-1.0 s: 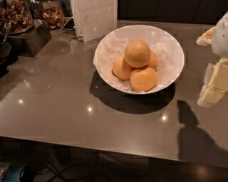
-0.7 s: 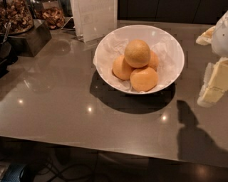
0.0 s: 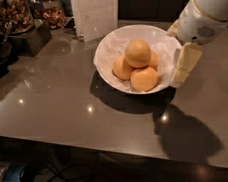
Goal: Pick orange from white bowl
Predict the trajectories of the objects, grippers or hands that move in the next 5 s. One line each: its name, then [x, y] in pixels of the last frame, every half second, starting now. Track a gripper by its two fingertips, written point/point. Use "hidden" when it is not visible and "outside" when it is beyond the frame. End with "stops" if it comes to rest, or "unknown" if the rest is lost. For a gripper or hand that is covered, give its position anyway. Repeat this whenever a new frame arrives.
orange: [138, 54] [138, 54] [138, 54] [138, 54] [138, 54] [138, 54] [138, 54] [138, 53] [138, 53] [138, 53] [139, 49]
robot gripper: [174, 85]/[168, 34] [172, 82]/[166, 33] [162, 77]/[160, 31] [153, 75]/[150, 32] [143, 72]/[141, 34] [136, 70]/[134, 36] [134, 68]/[133, 39] [134, 67]/[133, 41] [133, 65]/[133, 43] [133, 65]/[133, 43] [134, 61]/[134, 37]

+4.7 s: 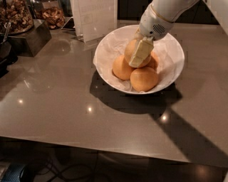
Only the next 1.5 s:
orange: [138, 53] [139, 46] [146, 41] [152, 39]
robot gripper: [133, 65]/[133, 43] [135, 59]/[134, 34] [141, 56]/[139, 28] [147, 55]/[144, 25]

